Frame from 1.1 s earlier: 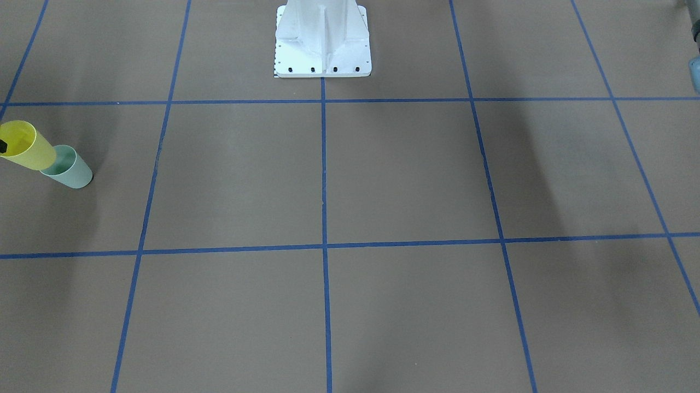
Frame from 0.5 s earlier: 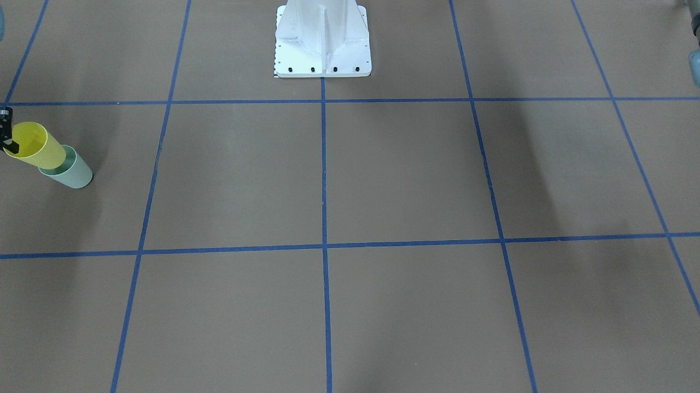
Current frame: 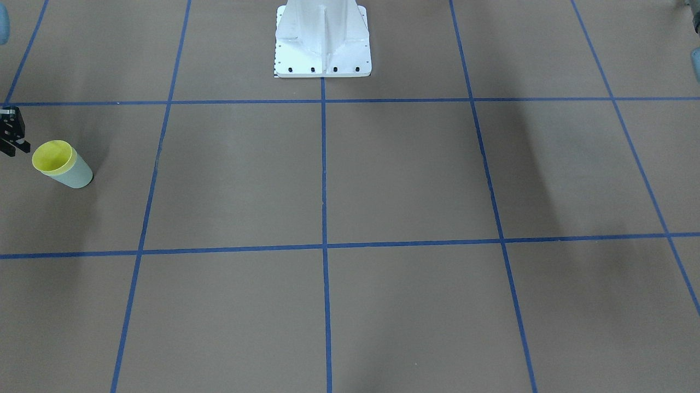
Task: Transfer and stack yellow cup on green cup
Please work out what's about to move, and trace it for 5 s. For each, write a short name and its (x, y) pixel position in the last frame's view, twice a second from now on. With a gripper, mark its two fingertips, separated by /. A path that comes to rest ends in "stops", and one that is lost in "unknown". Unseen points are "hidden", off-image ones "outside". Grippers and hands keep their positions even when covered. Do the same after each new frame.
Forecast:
robot's right gripper: (26, 150)/(19, 152) (36, 146)/outside outside outside outside outside stops

